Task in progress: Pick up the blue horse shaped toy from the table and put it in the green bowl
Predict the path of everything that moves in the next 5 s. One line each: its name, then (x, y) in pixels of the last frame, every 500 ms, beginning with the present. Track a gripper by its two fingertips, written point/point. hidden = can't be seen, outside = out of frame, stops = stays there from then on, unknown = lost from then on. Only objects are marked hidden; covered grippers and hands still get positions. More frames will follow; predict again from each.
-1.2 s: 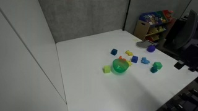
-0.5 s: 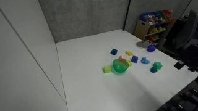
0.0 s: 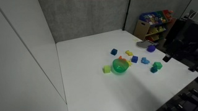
dark blue horse toy: (154, 70) (154, 70) (154, 70) (154, 70) (154, 70) (154, 70) (154, 70) (153, 69) (149, 67) (142, 60) (131, 58)
gripper: (178, 61)/(165, 62) (161, 55)/(150, 55) (158, 57)/(147, 57) (160, 61)/(149, 61) (163, 65)/(152, 64) (164, 68)/(153, 66) (161, 70)/(151, 68) (157, 71)/(152, 70) (152, 68)/(149, 68) (145, 61)/(143, 61) (134, 56)/(132, 56)

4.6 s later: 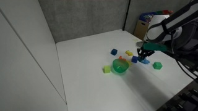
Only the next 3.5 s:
dark blue horse toy: (141, 59) (129, 57) (125, 60) (121, 63) (117, 66) stops
gripper: (143, 59)/(141, 59) (132, 57)/(130, 57) (125, 62)/(123, 62) (125, 63)/(120, 63) (129, 58)/(119, 58) (139, 52)/(128, 52) (152, 50)/(140, 50) (168, 43)/(156, 46)

